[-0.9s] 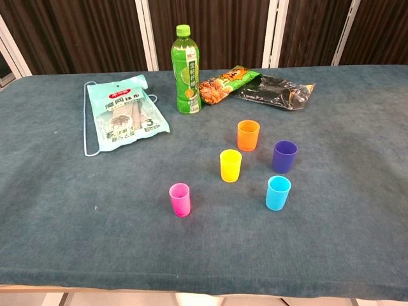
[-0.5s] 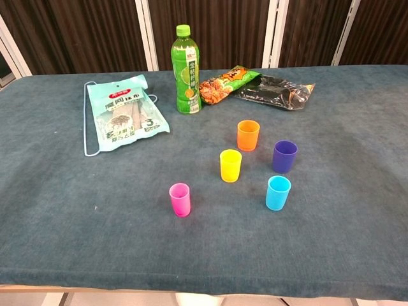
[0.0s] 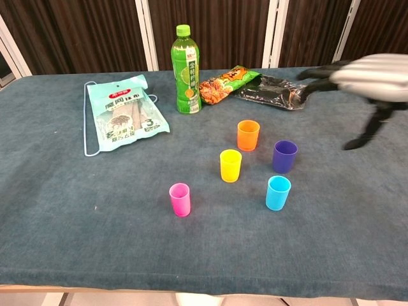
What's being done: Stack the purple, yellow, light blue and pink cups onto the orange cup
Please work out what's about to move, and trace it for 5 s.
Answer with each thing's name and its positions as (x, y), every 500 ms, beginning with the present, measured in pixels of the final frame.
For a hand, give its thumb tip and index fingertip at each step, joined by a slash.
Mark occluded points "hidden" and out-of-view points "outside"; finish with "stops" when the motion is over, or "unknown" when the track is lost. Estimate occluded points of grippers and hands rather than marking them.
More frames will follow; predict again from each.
purple cup: (284, 157) (284, 157) (287, 155) (290, 147) (259, 110) (249, 129) (248, 134) hidden hidden (248, 135) (248, 135)
yellow cup: (230, 166) (230, 166) (230, 166) (230, 166) (230, 166) (230, 166) (230, 166) (231, 164) (234, 140) (245, 108) (250, 124)
silver and black robot hand: (345, 147)/(302, 101) (283, 162)/(265, 142) (291, 160)/(276, 144) (295, 154)/(282, 137) (263, 117)/(250, 98) (253, 131)/(237, 106) (255, 161)/(224, 129) (245, 169)/(223, 143) (239, 148)/(228, 127) (248, 117)/(240, 94) (259, 127)/(242, 95)

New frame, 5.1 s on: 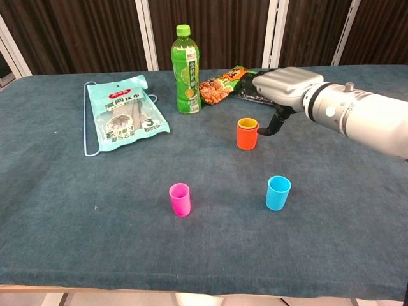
light blue cup: (278, 193) (278, 193) (278, 193) (277, 187) (261, 128) (256, 105) (248, 127) hidden (248, 132) (248, 132) hidden
pink cup: (180, 200) (180, 200) (180, 200) (180, 200) (180, 200) (180, 200) (180, 200) (180, 200) (180, 200) (183, 179) (191, 136)
silver and black robot hand: (259, 131)/(237, 93) (275, 161)/(234, 114) (294, 198)/(256, 167) (284, 194)/(266, 177) (266, 136)/(254, 117) (259, 111)/(249, 92) (257, 123)/(242, 98) (221, 178)/(186, 137) (196, 203)/(172, 177) (191, 184)/(177, 165) (198, 142)/(188, 121)

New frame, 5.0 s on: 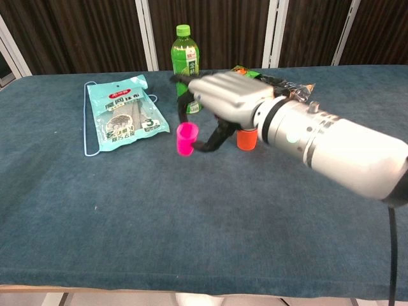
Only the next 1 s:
pink cup: (187, 139) (245, 101) (249, 110)
silver and black robot hand: (194, 145)/(184, 124) (251, 105)/(245, 87) (254, 115)/(247, 97)

